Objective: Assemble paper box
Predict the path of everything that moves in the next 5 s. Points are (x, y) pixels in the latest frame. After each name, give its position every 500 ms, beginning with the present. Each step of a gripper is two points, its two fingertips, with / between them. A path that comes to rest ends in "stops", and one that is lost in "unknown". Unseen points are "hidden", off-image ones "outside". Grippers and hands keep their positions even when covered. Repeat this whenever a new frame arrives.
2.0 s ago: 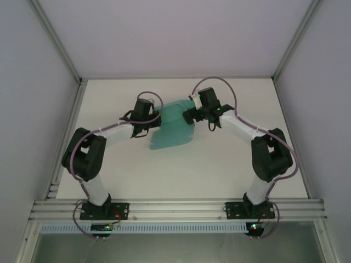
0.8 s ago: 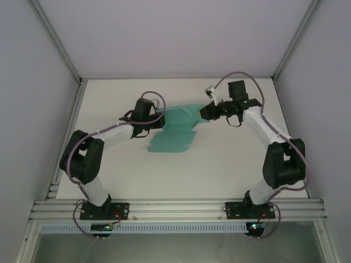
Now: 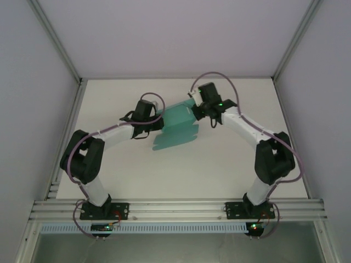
teal paper box: (177, 124) (177, 124) (177, 125) (174, 128) (172, 130) (173, 129) (178, 127) (184, 126) (187, 125) stops
robot's left gripper: (163, 122)/(163, 122) (163, 122)/(164, 122) (164, 118)/(165, 118) (165, 118)/(165, 118) (164, 119)/(164, 119) (163, 119)/(164, 119) (165, 124)/(165, 124) (169, 124)/(170, 124) (172, 122)/(173, 122) stops
robot's right gripper: (197, 106)/(197, 106) (196, 107)/(201, 104) (220, 99)/(239, 94) (202, 118)/(212, 113) (185, 126)/(189, 123) (183, 120)/(191, 115) (185, 122)/(191, 119) (195, 117)/(195, 117) (198, 114)/(199, 114) (199, 116)/(203, 116) (197, 115)/(203, 114)

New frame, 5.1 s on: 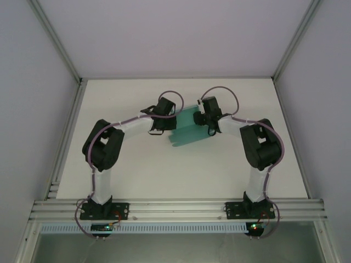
robot's right gripper: (196, 115)/(203, 114) (199, 114)/(199, 113) (202, 108)/(203, 108) (198, 111)/(208, 108) (196, 107)/(211, 103) (218, 107)/(230, 106) (202, 115)/(209, 113) (191, 117)/(199, 114) (197, 114)/(198, 114) (202, 109)/(203, 109) (201, 113)/(202, 113)

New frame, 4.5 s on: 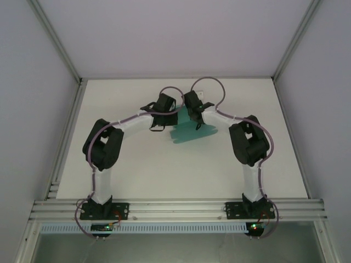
teal paper box: (190, 123) (191, 125) (192, 126) (190, 127) (188, 127) (183, 135) (178, 145) (173, 155) (177, 150) (180, 146) (180, 145)
robot's left gripper: (174, 118)/(175, 118) (174, 120)/(175, 120) (175, 122)/(176, 122) (176, 121)/(177, 121) (175, 121)/(176, 121) (171, 120)/(172, 120) (167, 135)/(168, 135) (166, 146)/(166, 146) (169, 142)/(171, 144) (174, 138)/(175, 138) (171, 133)/(172, 133)
robot's right gripper: (202, 109)/(203, 109) (201, 114)/(202, 113) (202, 116)/(203, 116) (205, 115)/(206, 115) (201, 116)/(212, 116) (204, 104)/(222, 104) (215, 110)/(232, 111) (217, 115)/(235, 116) (217, 116)/(235, 117) (217, 118)/(234, 119) (218, 120)/(236, 122)

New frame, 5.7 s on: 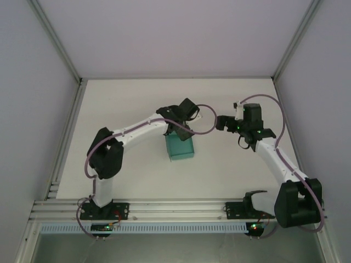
teal paper box: (179, 143) (179, 143) (177, 141) (180, 134) (188, 128) (187, 128) (184, 130) (182, 133) (185, 137) stops
robot's left gripper: (178, 114)/(188, 131) (160, 104)/(181, 112) (154, 130)/(171, 132) (167, 124)/(167, 124) (179, 116)/(179, 116) (179, 118)/(180, 118) (175, 120)/(176, 121) (176, 119)/(176, 119) (180, 122)/(180, 122) stops
robot's right gripper: (218, 119)/(235, 120) (213, 111)/(230, 111) (208, 113)/(225, 112) (200, 112)/(214, 108) (198, 116)/(204, 113) (197, 120)/(201, 117) (191, 123)/(194, 121) (193, 122)/(195, 119) (196, 123)/(204, 118) (199, 121)/(206, 119) (195, 128)/(198, 127)

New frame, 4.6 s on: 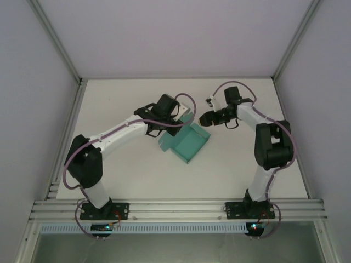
teal paper box: (185, 139) (184, 139) (184, 139) (183, 141) (183, 142) (184, 138) (185, 134) (186, 129) (187, 125) (190, 125) (192, 127)
robot's left gripper: (180, 125)/(180, 125) (180, 124)/(181, 124) (180, 125)/(180, 125) (179, 126)/(180, 126) (178, 127)/(178, 127) (178, 127)/(178, 128) (175, 120)/(190, 130) (159, 114)/(178, 122) (158, 112)/(177, 121) (158, 112)/(177, 120) (159, 117)/(178, 124)
robot's right gripper: (199, 122)/(204, 121) (194, 129)/(198, 127) (195, 130)/(198, 128) (194, 133)/(198, 130) (193, 134)/(197, 132) (195, 141)/(198, 137) (199, 138)/(200, 137) (203, 132)/(204, 132) (203, 130)/(204, 129) (200, 133)/(206, 129) (202, 128)/(214, 126)

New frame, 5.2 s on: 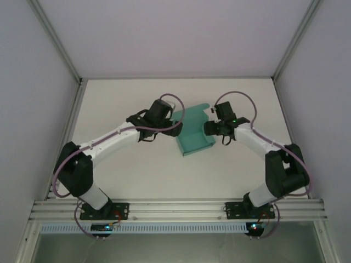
teal paper box: (192, 129) (192, 129) (192, 129) (191, 130) (190, 128) (191, 122) (190, 117) (188, 115) (186, 112) (184, 111) (184, 108)
robot's left gripper: (160, 119)/(178, 125) (166, 119)/(181, 125) (176, 112)/(186, 121) (171, 114)/(182, 124) (170, 123)/(176, 128) (177, 117)/(177, 117) (171, 113)/(171, 113) (172, 110)/(172, 110) (170, 107)/(171, 108) (170, 109)/(170, 109) (172, 106)/(172, 107)
robot's right gripper: (207, 127)/(220, 126) (210, 129)/(219, 129) (203, 115)/(208, 111) (202, 120)/(204, 117) (201, 119)/(201, 118) (207, 109)/(207, 107) (208, 112)/(214, 103) (211, 104)/(216, 102) (200, 116)/(202, 115) (196, 115)/(199, 114) (194, 110)/(199, 108)

